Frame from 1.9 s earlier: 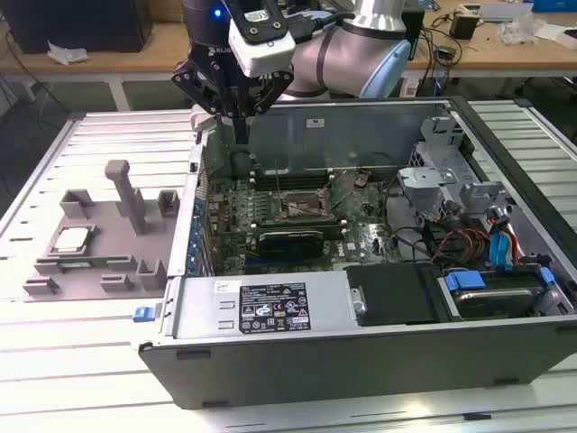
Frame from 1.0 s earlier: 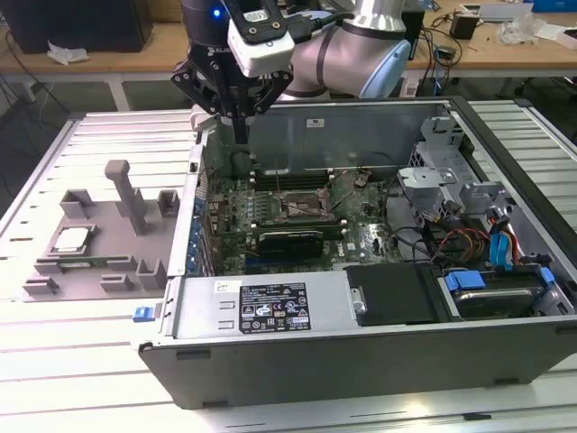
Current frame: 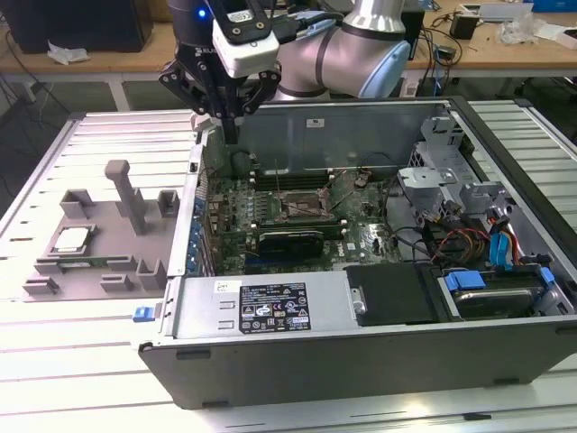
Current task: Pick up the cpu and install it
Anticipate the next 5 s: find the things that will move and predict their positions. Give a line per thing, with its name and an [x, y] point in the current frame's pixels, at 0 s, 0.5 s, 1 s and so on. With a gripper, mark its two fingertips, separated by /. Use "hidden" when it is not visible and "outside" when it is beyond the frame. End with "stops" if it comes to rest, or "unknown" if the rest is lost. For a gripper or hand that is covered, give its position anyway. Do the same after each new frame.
gripper: [232, 148]/[231, 148] [217, 149]/[216, 149] [206, 149]/[206, 149] [193, 150]/[192, 150] [179, 151]/[179, 151] [168, 151]/[168, 151] [158, 153]/[157, 153] [152, 156]/[152, 156] [142, 160]/[142, 160] [131, 163]/[130, 163] [122, 165]/[122, 165]

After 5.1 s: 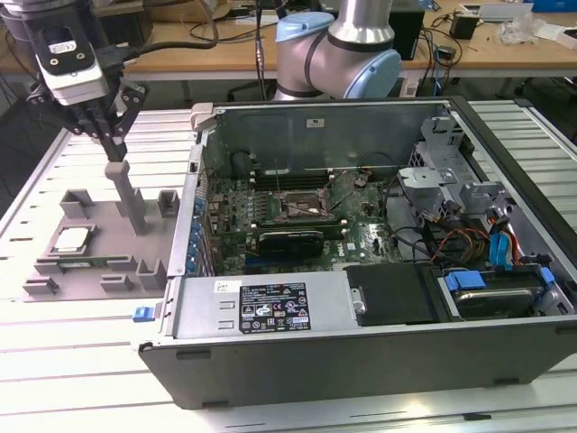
gripper: [121, 165]/[121, 165] [113, 166]/[113, 166] [104, 167]/[104, 167] [95, 168]/[95, 168] [85, 169]/[84, 169] [79, 173]/[79, 173] [77, 179]/[77, 179] stops

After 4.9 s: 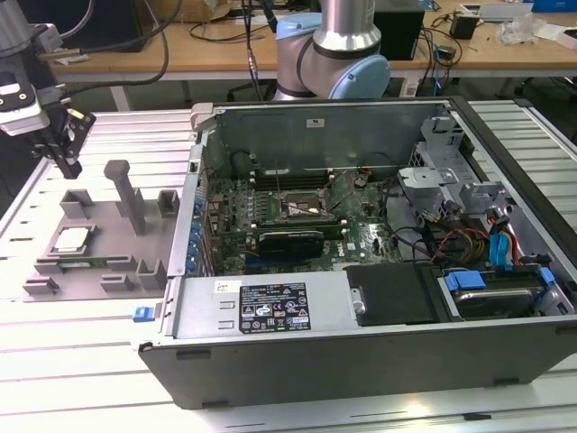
gripper: [76, 181]/[76, 181] [71, 183]/[71, 183] [64, 186]/[64, 186] [62, 191]/[61, 191] [61, 198]/[61, 198] [62, 206]/[61, 206] [62, 214]/[62, 214] [64, 222]/[64, 222] [67, 229]/[66, 229] [70, 237]/[70, 237] [71, 239]/[70, 239]

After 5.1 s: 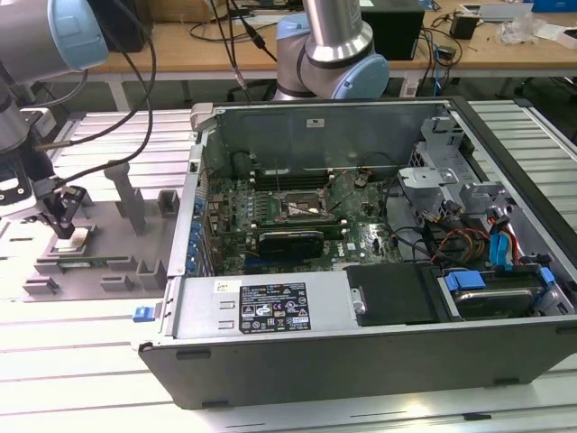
gripper: [71, 239]/[70, 239] [71, 239]/[70, 239] [81, 238]/[59, 239] [86, 238]/[53, 238] [90, 242]/[56, 243] [91, 243]/[58, 243] stops

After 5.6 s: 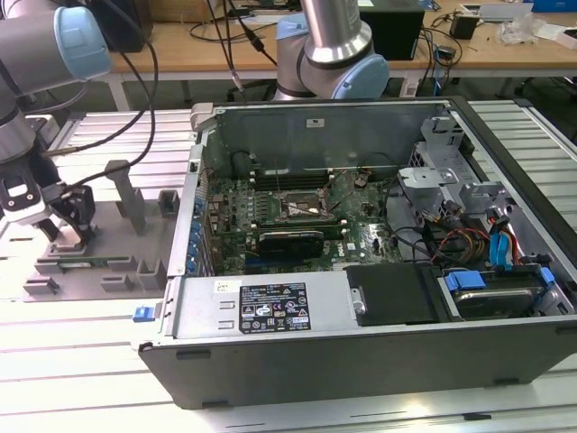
square silver CPU: [68, 236] [65, 233] [63, 229] [60, 226] [56, 221] [51, 214] [46, 207] [40, 198] [34, 189] [27, 180] [20, 168]
gripper: [88, 241]/[60, 241] [85, 237]/[58, 238] [83, 233]/[55, 234] [81, 230]/[53, 231] [78, 226]/[50, 227] [74, 220]/[45, 221] [69, 212]/[39, 213] [63, 203]/[32, 203] [58, 195]/[26, 196] [51, 185]/[19, 186] [44, 174]/[11, 174]

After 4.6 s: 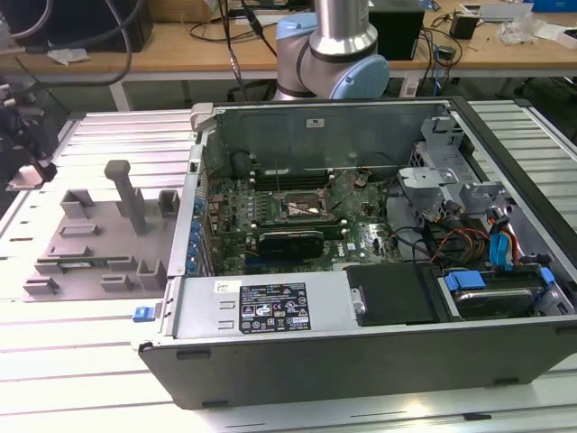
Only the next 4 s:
square silver CPU: [26, 178] [18, 165] [10, 152] [4, 134] [0, 123] hidden hidden [9, 106] [29, 106]
gripper: [50, 182]/[17, 183] [42, 171]/[9, 172] [34, 157]/outside [25, 142]/outside [15, 126]/outside [10, 118]/outside [19, 118]/outside [42, 117]/[3, 118] [59, 117]/[21, 118]

